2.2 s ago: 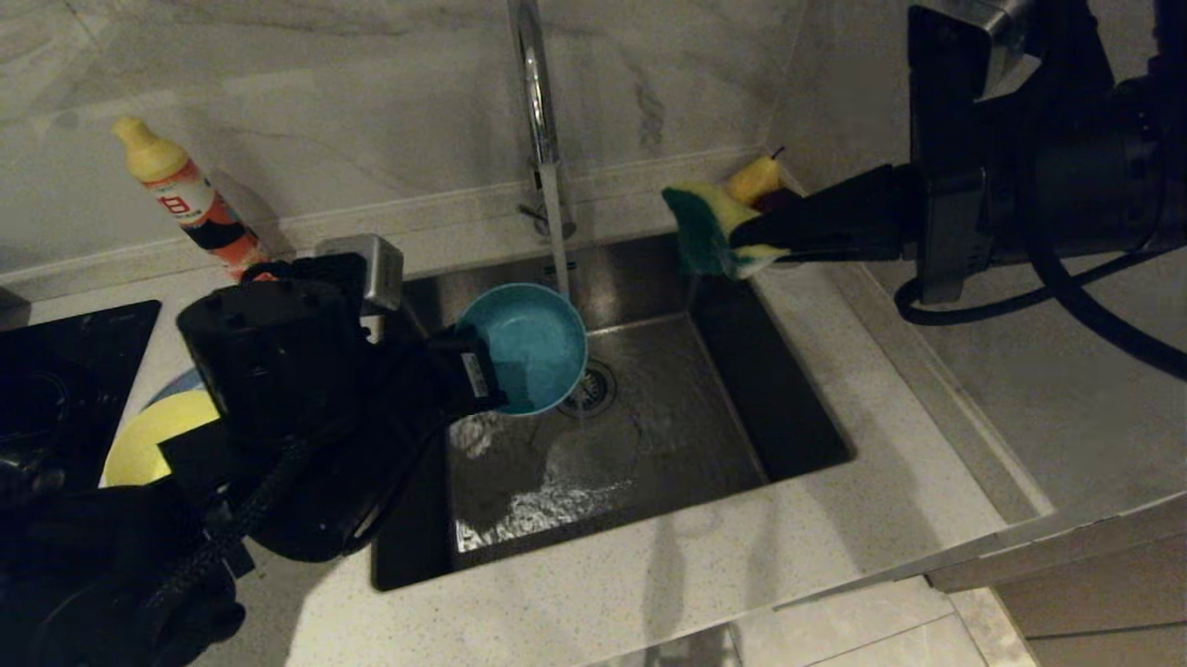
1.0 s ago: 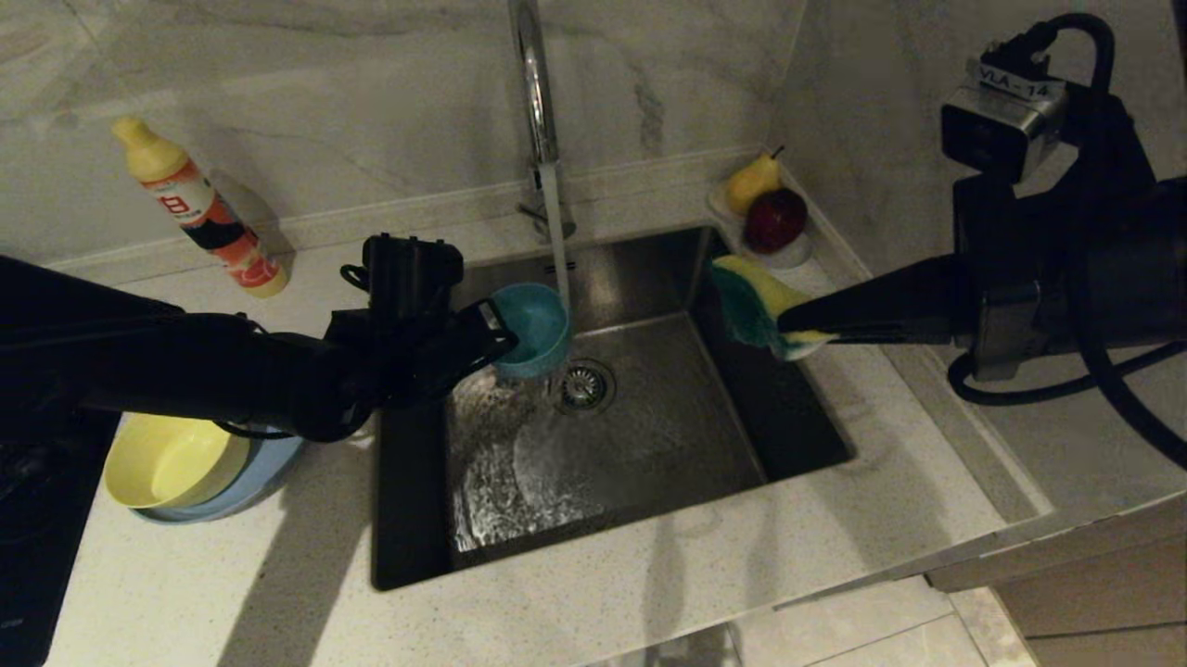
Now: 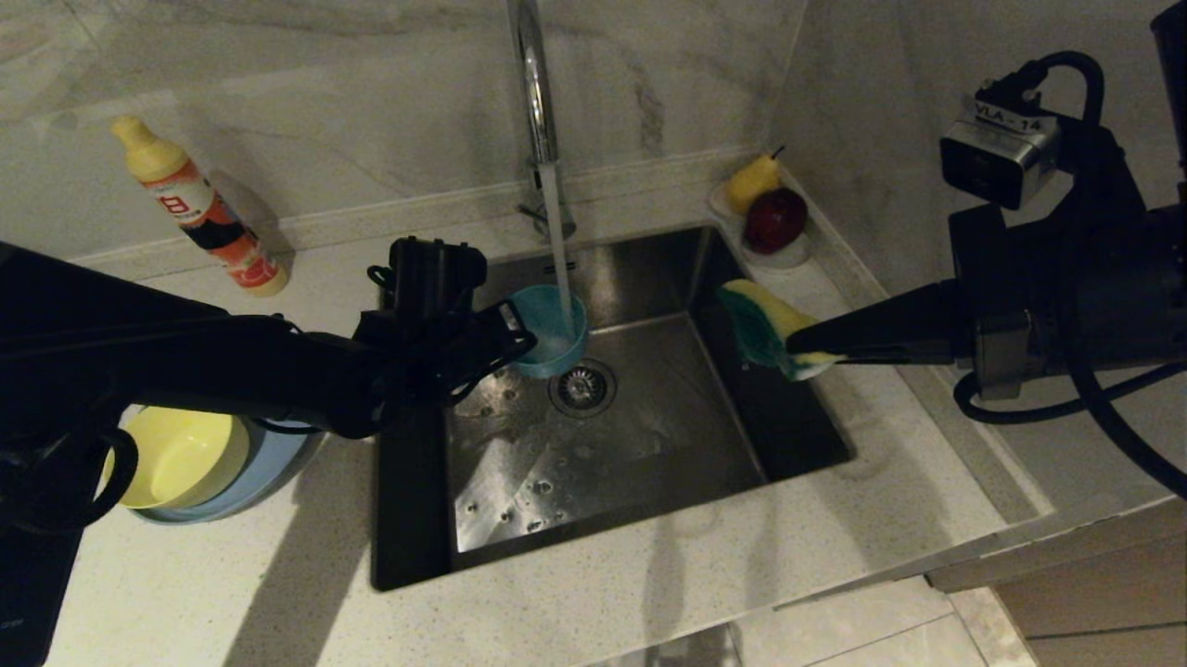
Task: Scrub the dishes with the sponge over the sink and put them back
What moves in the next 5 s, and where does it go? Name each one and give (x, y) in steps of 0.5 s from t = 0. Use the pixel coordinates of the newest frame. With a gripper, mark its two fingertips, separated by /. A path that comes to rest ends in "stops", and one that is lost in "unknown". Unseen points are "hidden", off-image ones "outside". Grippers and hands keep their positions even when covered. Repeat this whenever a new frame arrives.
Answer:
teal bowl: (543, 330) (550, 333) (551, 334) (521, 321) (490, 282) (469, 257) (431, 197) (409, 150) (389, 107) (364, 70) (361, 66)
yellow and green sponge: (773, 330) (793, 321) (808, 319) (804, 328) (795, 334) (784, 336) (768, 331) stops
robot's left gripper: (496, 330)/(497, 330) (505, 334)/(506, 333) (503, 330)/(504, 330) (472, 317)/(473, 316) (429, 250)/(431, 250) (406, 230)/(408, 230) (374, 189)/(376, 189) (342, 138)/(344, 138) (308, 74)/(310, 74) (277, 37)/(279, 37) (276, 35)/(279, 35)
robot's right gripper: (790, 351)/(791, 352) (812, 346)/(813, 347) (825, 341)/(826, 343) (825, 350)/(826, 351) (815, 357)/(816, 358) (804, 360)/(805, 361) (774, 344)/(775, 345) (774, 348)/(775, 349) (772, 353)/(773, 354) (773, 346)/(774, 347) (774, 344)/(775, 345)

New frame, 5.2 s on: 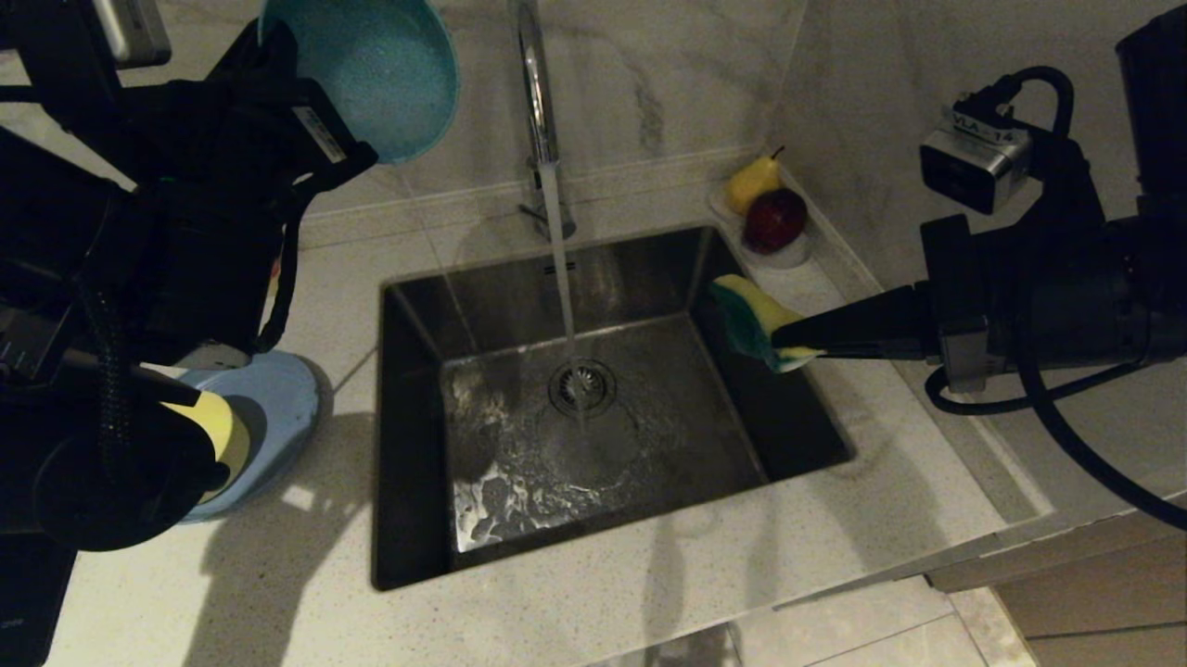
teal bowl: (360, 65) (367, 79) (411, 195) (402, 265) (257, 271) (111, 292) (34, 334) (23, 367) (32, 374) (40, 366) (43, 364)
yellow and green sponge: (762, 324) (762, 324) (773, 316) (781, 319) (787, 324) (792, 335) (791, 344) (789, 345) (788, 351) (783, 362) (777, 372)
robot's left gripper: (279, 38)/(281, 38) (286, 49)/(289, 49) (357, 175)/(358, 175) (353, 267)/(355, 266) (205, 273)/(206, 272) (4, 313)/(5, 312) outside outside outside outside outside
robot's right gripper: (774, 345)/(775, 346) (773, 346)/(774, 347) (785, 340)/(786, 341) (792, 342)/(793, 343) (805, 348)/(806, 349) (803, 365)/(805, 366) (805, 360)/(806, 361) (802, 369)/(802, 369) (800, 370)/(801, 371) (793, 384)/(794, 385) (790, 390)/(791, 391)

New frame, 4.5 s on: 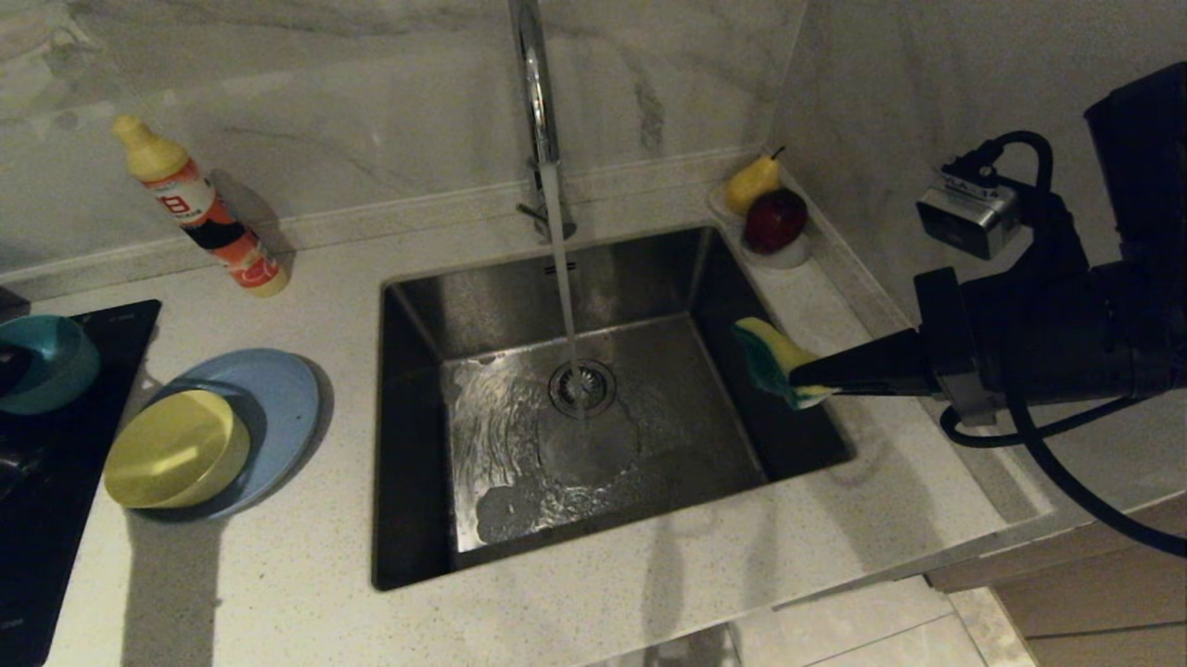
yellow bowl: (176, 450) (176, 450) (176, 450) (176, 450) (176, 450) (176, 450) (176, 450) (176, 450) (177, 450) (187, 441) (198, 433)
blue plate: (219, 435) (219, 435) (219, 435) (219, 435) (219, 435) (219, 435) (219, 435) (219, 435) (219, 435) (229, 428) (238, 420)
yellow and green sponge: (783, 363) (777, 372) (772, 382) (772, 386) (777, 394) (785, 402) (796, 406) (800, 410) (802, 412) stops
robot's left gripper: outside outside outside outside outside (61, 413)/(63, 412) (60, 465)/(131, 433) (98, 481)/(192, 440) (101, 492)/(204, 447) (124, 487)/(226, 438) (130, 465)/(230, 418)
robot's right gripper: (792, 385)/(793, 385) (790, 391)/(791, 392) (783, 402)/(784, 402) (778, 412)/(779, 413) (785, 414)/(786, 415) (793, 422)/(794, 423) (808, 434)/(809, 435) (812, 434)/(813, 435) (812, 439)/(813, 440) stops

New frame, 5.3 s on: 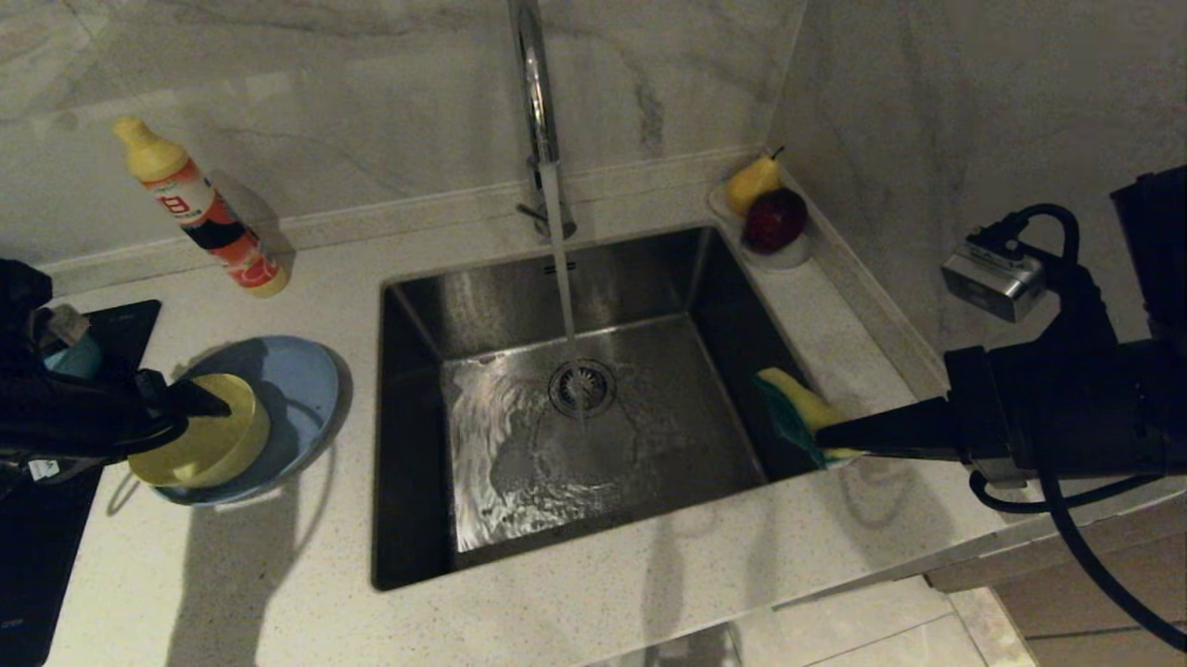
yellow bowl: (198, 432) (198, 432) (200, 431) (208, 428) (213, 426) (218, 425) (220, 424) (228, 420) (251, 403) (232, 378) (212, 310)
robot's left gripper: (120, 456)/(221, 408) (109, 441)/(212, 392) (125, 448)/(224, 400) (142, 440)/(234, 389) (164, 449)/(252, 398) (166, 447)/(254, 396) (163, 450)/(252, 400) (180, 443)/(238, 411) (208, 426)/(209, 425) (187, 404)/(188, 403) (133, 326)/(134, 326)

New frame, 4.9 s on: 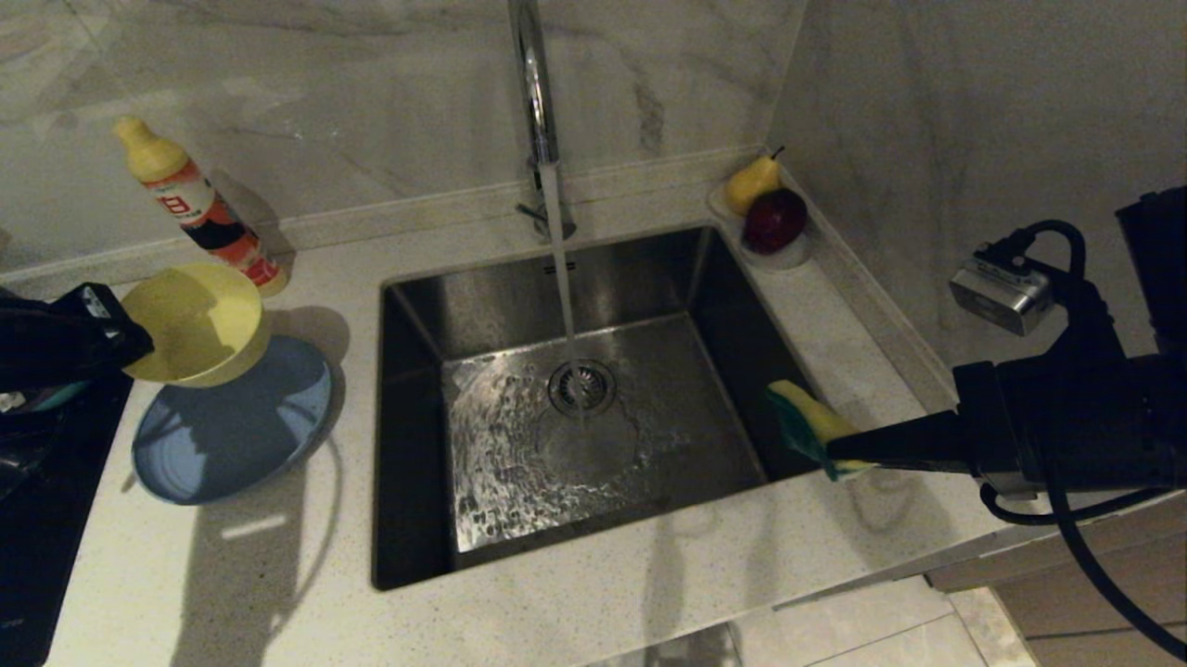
yellow bowl: (193, 324) (264, 272) (384, 288) (507, 309) (557, 318) (545, 317) (496, 309) (464, 292) (467, 297) (478, 311) (469, 326)
robot's left gripper: (140, 349)/(142, 348) (209, 289)/(210, 288) (390, 285)/(391, 284) (489, 315)/(490, 315) (514, 332)/(515, 331) (507, 333)/(508, 333) (435, 301)/(436, 301) (404, 283)/(406, 283) (418, 279)/(419, 279) (423, 288)/(425, 288) (414, 292)/(415, 292)
robot's right gripper: (831, 457)/(832, 457) (833, 455)/(834, 456) (836, 458)/(837, 459) (841, 471)/(842, 472) (845, 472)/(846, 472) (847, 475)/(848, 476) (848, 481)/(849, 481) (836, 480)/(837, 481) (825, 477)/(826, 477) (825, 468)/(826, 468) (838, 465)/(839, 465)

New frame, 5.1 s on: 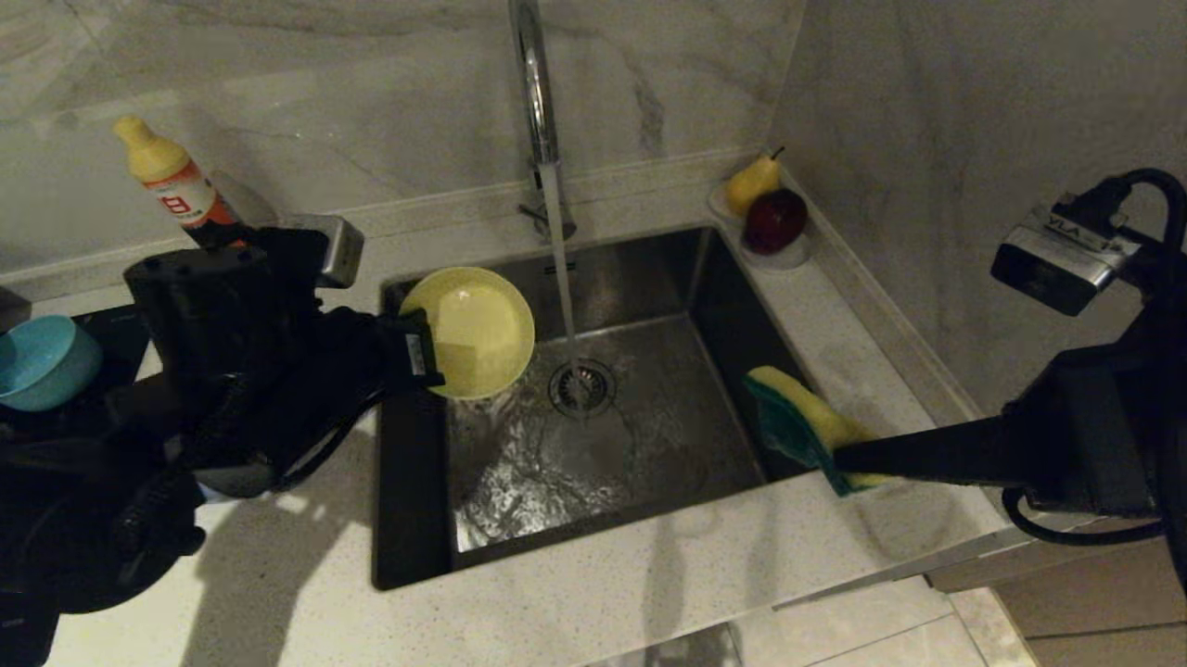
yellow bowl: (466, 332) (467, 366) (496, 380) (527, 393) (542, 399) (538, 410) (540, 417) (547, 417) (554, 417) (554, 410) (550, 398)
yellow and green sponge: (814, 430) (725, 477) (665, 500) (606, 522) (569, 527) (570, 485) (574, 442) (568, 420) (562, 398) stops
robot's left gripper: (414, 314)/(415, 314) (415, 357)/(416, 357) (439, 355)/(441, 355) (468, 384)/(469, 384) (486, 387)/(487, 386) (481, 395)/(482, 395) (479, 398)/(480, 398) (477, 383)/(479, 383) (494, 393)/(495, 393) (494, 391)/(495, 391) (485, 371)/(487, 371)
robot's right gripper: (839, 467)/(839, 467) (758, 526)/(759, 525) (657, 549)/(658, 548) (600, 569)/(602, 568) (570, 572)/(572, 571) (576, 522)/(577, 522) (573, 456)/(575, 457) (579, 402)/(580, 402) (562, 382)/(564, 383) (555, 379)/(557, 380) (554, 421)/(556, 422)

